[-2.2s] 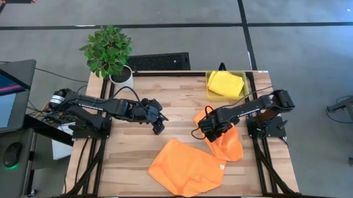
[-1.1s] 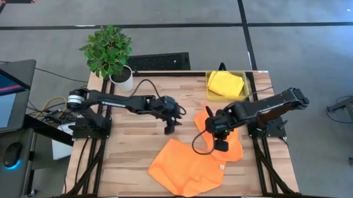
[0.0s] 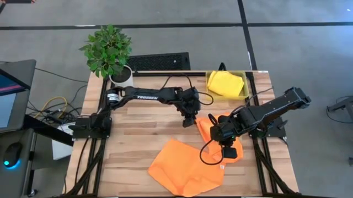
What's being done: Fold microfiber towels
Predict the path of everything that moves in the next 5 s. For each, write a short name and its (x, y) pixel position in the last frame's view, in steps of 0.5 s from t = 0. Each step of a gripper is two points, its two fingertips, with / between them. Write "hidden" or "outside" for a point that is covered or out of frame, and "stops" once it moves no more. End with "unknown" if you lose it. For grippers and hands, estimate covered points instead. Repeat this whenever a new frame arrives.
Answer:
orange microfiber towel: (222, 137) (222, 137) (222, 137) (222, 137) (222, 137) (222, 137) (210, 129) (195, 124) (182, 116) (173, 96) (178, 106)
robot's left gripper: (196, 120)/(196, 124) (200, 117)/(200, 121) (199, 116)/(200, 121) (199, 117)/(199, 121) (199, 121)/(200, 125) (199, 121)/(199, 122) (188, 114)/(188, 114) (167, 113)/(167, 113) (157, 111)/(157, 111) (154, 85)/(154, 85) (154, 107)/(154, 107)
robot's right gripper: (220, 144)/(220, 144) (219, 143)/(219, 143) (220, 143)/(220, 143) (220, 143)/(220, 143) (221, 143)/(221, 143) (221, 143)/(221, 142) (228, 130)/(228, 129) (220, 118)/(220, 118) (204, 111)/(204, 110) (200, 81)/(200, 81) (203, 105)/(203, 104)

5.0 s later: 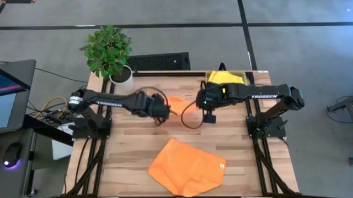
orange microfiber towel: (178, 106) (172, 114) (170, 119) (170, 120) stops
robot's left gripper: (154, 107)/(154, 107) (153, 128)/(153, 128) (151, 138)/(151, 138) (151, 139)/(151, 140) (153, 142)/(155, 145) (166, 128)/(168, 132) (166, 127)/(167, 131) (166, 127)/(167, 131) (167, 126)/(168, 130) (167, 128)/(167, 129) (166, 129)/(166, 129)
robot's right gripper: (203, 105)/(203, 104) (204, 125)/(204, 124) (206, 134)/(206, 134) stops

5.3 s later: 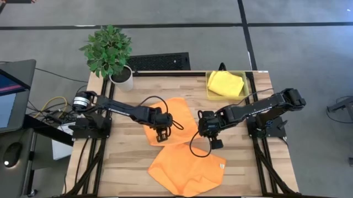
robot's left gripper: (165, 127)/(165, 127) (166, 126)/(166, 129) (167, 127)/(167, 130) (166, 129)/(166, 130) (166, 129)/(166, 132) (166, 129)/(166, 131) (164, 130)/(164, 131) (163, 133)/(164, 136) (163, 130)/(164, 132) stops

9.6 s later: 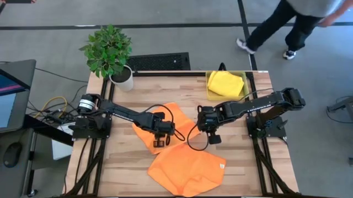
robot's left gripper: (164, 131)/(164, 132) (164, 132)/(164, 132) (165, 139)/(165, 139) (163, 160)/(163, 160) (161, 175)/(161, 175) (163, 166)/(163, 166) (174, 165)/(175, 166) (182, 165)/(183, 169) (185, 162)/(186, 165) stops
robot's right gripper: (203, 130)/(203, 130) (203, 130)/(203, 130) (205, 130)/(205, 130) (206, 131)/(206, 130) (209, 133)/(209, 133) (203, 130)/(203, 130) (202, 125)/(202, 124) (201, 122)/(201, 122) stops

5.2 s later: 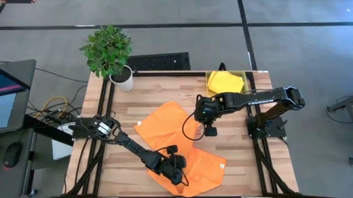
orange microfiber towel: (169, 133) (169, 133) (169, 133) (169, 133) (169, 133) (169, 133) (169, 132) (167, 129) (166, 127) (165, 125) (165, 123)
robot's left gripper: (184, 161)/(184, 165) (184, 163)/(184, 166) (182, 159)/(183, 162) (184, 164)/(184, 165) (184, 164)/(184, 167) (185, 165)/(185, 166) (183, 165)/(183, 165) (177, 166)/(177, 166) (161, 151)/(161, 151) (149, 142)/(149, 142) (141, 135)/(141, 135)
robot's right gripper: (200, 122)/(200, 122) (200, 122)/(200, 122) (199, 122)/(199, 122) (200, 122)/(200, 122) (200, 122)/(200, 122) (200, 122)/(200, 122) (201, 122)/(201, 122) (208, 123)/(208, 123) (195, 117)/(195, 117) (184, 110)/(184, 110) (179, 104)/(179, 104)

